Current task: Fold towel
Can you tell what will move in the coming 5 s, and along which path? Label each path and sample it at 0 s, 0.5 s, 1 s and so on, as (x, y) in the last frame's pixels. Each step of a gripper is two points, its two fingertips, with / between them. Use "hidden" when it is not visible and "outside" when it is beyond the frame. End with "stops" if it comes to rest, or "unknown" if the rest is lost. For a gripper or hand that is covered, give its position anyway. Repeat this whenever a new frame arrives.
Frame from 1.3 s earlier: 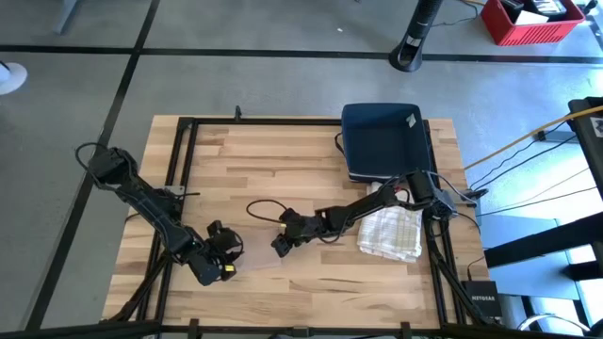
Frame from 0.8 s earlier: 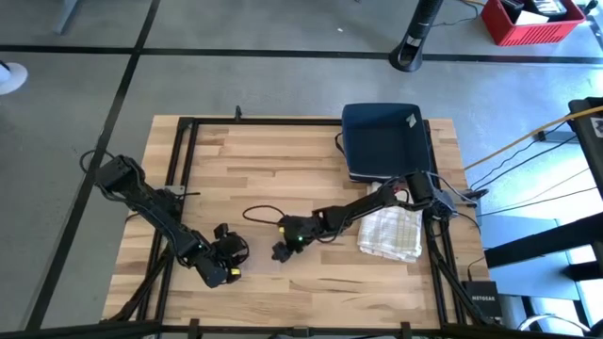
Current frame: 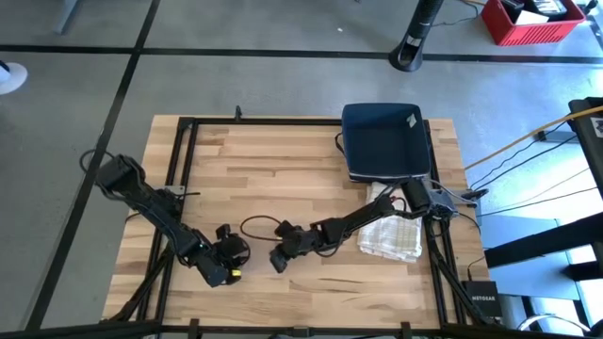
pink towel: (259, 251) (283, 266) (316, 254) (349, 243) (377, 232) (383, 220) (386, 216) stops
robot's left gripper: (247, 251)/(248, 258) (249, 255)/(250, 262) (249, 255)/(250, 262) (249, 255)/(250, 262) (249, 255)/(250, 262) (249, 255)/(250, 262) (249, 255)/(250, 262) (253, 252)/(254, 259) (263, 215)/(263, 216) (252, 196)/(252, 196) (252, 197)/(252, 197)
robot's right gripper: (271, 252)/(273, 251) (303, 255)/(304, 255) (370, 260)/(370, 260) (394, 230)/(394, 230) (386, 203)/(386, 203) (398, 190)/(398, 190) (392, 194)/(392, 189) (359, 202)/(361, 188) (331, 197)/(331, 190) (374, 211)/(374, 210) (400, 220)/(400, 220)

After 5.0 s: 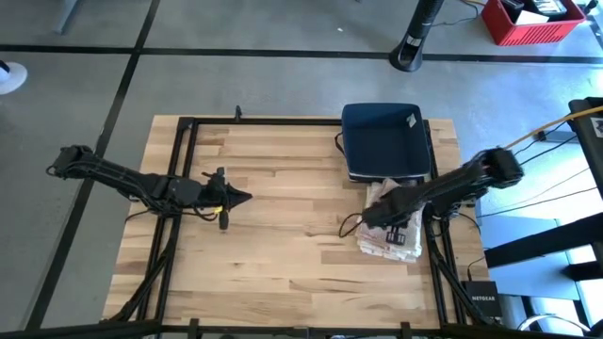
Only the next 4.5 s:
pink towel: (387, 215) (361, 213) (319, 210) (313, 207) stops
white plaid towel: (391, 223) (367, 222) (326, 220) (320, 218) stops
robot's left gripper: (252, 197)/(252, 197) (251, 200)/(251, 200) (251, 200)/(251, 200) (250, 197)/(250, 198) (239, 189)/(239, 189) (238, 192)/(238, 192) (233, 191)/(233, 191) stops
robot's right gripper: (400, 220)/(400, 220) (372, 222)/(372, 222) (329, 218)/(329, 218) (328, 204)/(328, 204) (363, 185)/(363, 185) (373, 189)/(373, 189) (372, 192)/(372, 192) stops

